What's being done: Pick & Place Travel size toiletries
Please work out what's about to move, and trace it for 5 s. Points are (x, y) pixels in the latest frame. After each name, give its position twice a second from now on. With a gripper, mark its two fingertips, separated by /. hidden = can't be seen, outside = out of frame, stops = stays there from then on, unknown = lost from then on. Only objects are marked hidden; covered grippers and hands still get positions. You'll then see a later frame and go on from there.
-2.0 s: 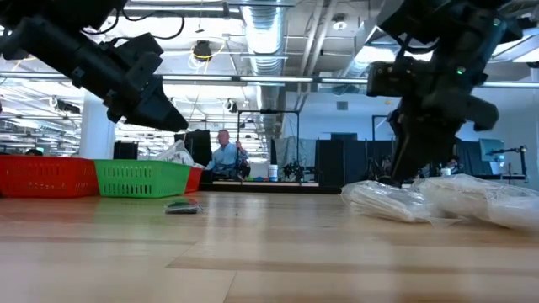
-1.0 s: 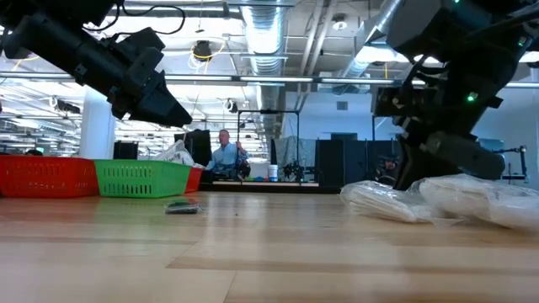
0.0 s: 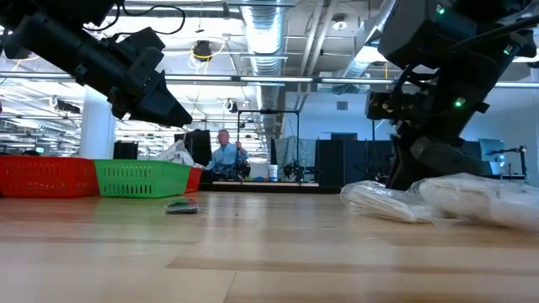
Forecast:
small clear toiletry bag: (382, 193) (381, 192) (380, 192) (373, 188) (340, 147) (307, 115) (287, 94) (289, 95) (290, 96) (282, 105) (236, 103)
robot's left gripper: (184, 123)/(191, 120) (184, 123)/(191, 120) (184, 123)/(191, 120) (184, 123)/(190, 120) (187, 118)/(193, 115) (213, 81)/(216, 73) (248, 76)/(250, 63) (270, 77)/(275, 62) (276, 79)/(278, 73) (276, 77)/(276, 77) (234, 72)/(234, 72)
robot's right gripper: (389, 196)/(388, 192) (383, 213)/(382, 208) (381, 209)/(381, 205) (368, 182)/(368, 182) (341, 112)/(341, 112) (306, 74)/(306, 74) (296, 62)/(296, 62) (297, 64)/(297, 64) (297, 64)/(297, 64) (297, 65)/(297, 65) (303, 80)/(304, 80)

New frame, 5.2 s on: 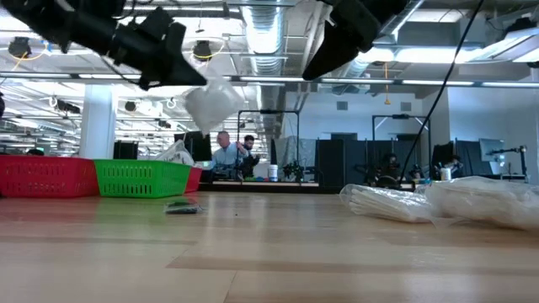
small clear toiletry bag: (213, 101) (185, 120) (173, 143) (175, 155) (177, 157) stops
robot's left gripper: (208, 82)/(208, 82) (176, 105)/(176, 105) (170, 126)/(170, 126) (171, 142)/(171, 142) (171, 148)/(171, 148) (177, 152)/(177, 152) (170, 151)/(177, 152) (172, 132)/(181, 132) (187, 115)/(193, 113) (196, 99)/(197, 93) (195, 95)/(196, 87)
robot's right gripper: (303, 79)/(304, 79) (301, 77)/(302, 77) (301, 76)/(302, 77) (301, 76)/(302, 77) (300, 75)/(301, 76) (300, 75)/(301, 76) (300, 75)/(301, 76) (309, 84)/(310, 85) (359, 116)/(356, 120) (443, 117)/(436, 125) outside

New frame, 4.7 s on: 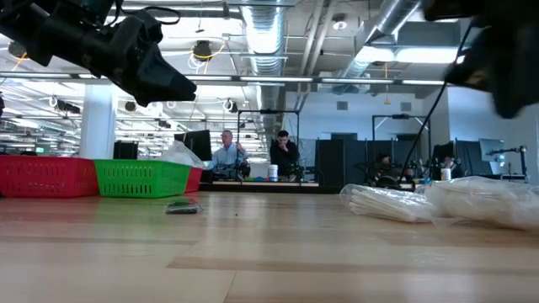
clear bag of white cotton: (485, 202) (485, 202) (485, 202) (485, 202) (485, 202) (489, 202) (494, 202) (405, 110) (319, 87) (273, 86) (262, 88)
robot's left gripper: (195, 97)/(196, 90) (196, 94)/(196, 86) (197, 92)/(197, 84) (197, 92)/(197, 84) (197, 93)/(197, 84) (197, 92)/(197, 84) (197, 92)/(198, 83) (199, 85)/(200, 76) (207, 51)/(201, 39) (230, 60)/(223, 46) (251, 66)/(249, 54)
robot's right gripper: (517, 103)/(500, 114) outside outside outside outside outside outside (433, 61)/(433, 61) (323, 51)/(323, 51) (283, 57)/(283, 57) (275, 63)/(275, 63)

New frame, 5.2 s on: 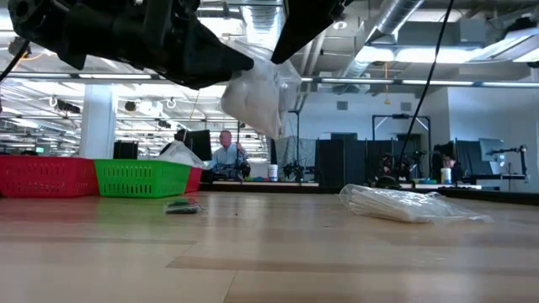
clear bag of white cotton: (261, 88) (259, 89) (246, 93) (200, 98) (183, 134) (177, 151) (176, 155) stops
robot's left gripper: (252, 71)/(252, 63) (253, 61)/(253, 61) (242, 75)/(242, 75) (196, 79)/(196, 79) (182, 118)/(182, 118) (174, 143)/(175, 143) (175, 149)/(175, 149) (172, 149)/(172, 149) (165, 148)/(174, 148) (155, 143)/(170, 144) (185, 108)/(193, 102)
robot's right gripper: (275, 63)/(275, 63) (275, 64)/(275, 64) (286, 43)/(286, 45) (304, 75)/(303, 76) (306, 85)/(305, 86) (306, 86)/(305, 86) (305, 85)/(304, 86) (301, 88)/(300, 88) (299, 86)/(299, 87) (300, 86)/(300, 87) (315, 102)/(316, 103)

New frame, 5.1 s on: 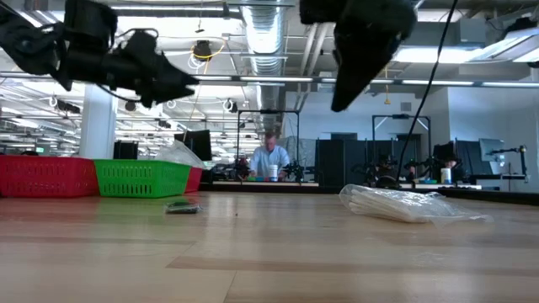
robot's left gripper: (194, 95)/(198, 86) (204, 91)/(204, 83) (241, 95)/(242, 87) (279, 110)/(283, 104) (318, 123)/(327, 119) (345, 145)/(356, 143) (348, 166)/(360, 167) (344, 181)/(355, 184) (344, 196)/(355, 199) (343, 181)/(355, 183) (346, 171)/(357, 171)
robot's right gripper: (336, 112)/(335, 112) (382, 133)/(375, 130) (429, 151)/(418, 146) (495, 221)/(478, 209) (480, 229)/(466, 218) (452, 225)/(441, 214) (449, 233)/(438, 221) (440, 232)/(431, 221) (429, 228)/(426, 225) (436, 204)/(436, 203) (442, 194)/(440, 192)

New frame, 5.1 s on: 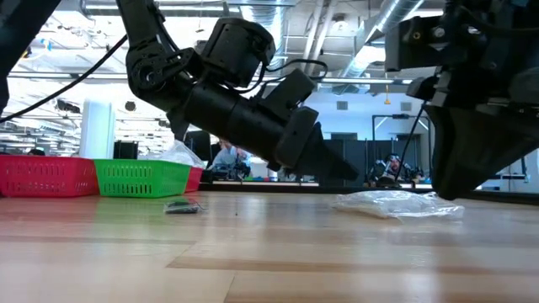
clear Vanity Pack bag: (397, 205) (396, 204) (394, 204) (391, 203) (391, 202) (391, 186) (391, 165) (377, 141) (366, 141) (352, 135) (339, 129)
robot's left gripper: (344, 172)/(356, 173) (342, 174)/(354, 175) (343, 174)/(353, 175) (346, 182)/(352, 182) (347, 213)/(353, 213) (348, 194)/(354, 196) (337, 109)/(339, 108) (337, 103)/(339, 103) (339, 100)/(344, 96) (337, 104)/(342, 99) (339, 103)/(339, 103)
robot's right gripper: (443, 195)/(438, 191) (451, 228)/(430, 208) (429, 226)/(415, 209) (412, 219)/(403, 205) (409, 221)/(407, 218) (412, 190)/(412, 190) (398, 137)/(398, 137) (373, 99)/(373, 99) (361, 100)/(361, 100) (350, 101)/(350, 101) (338, 91)/(338, 91)

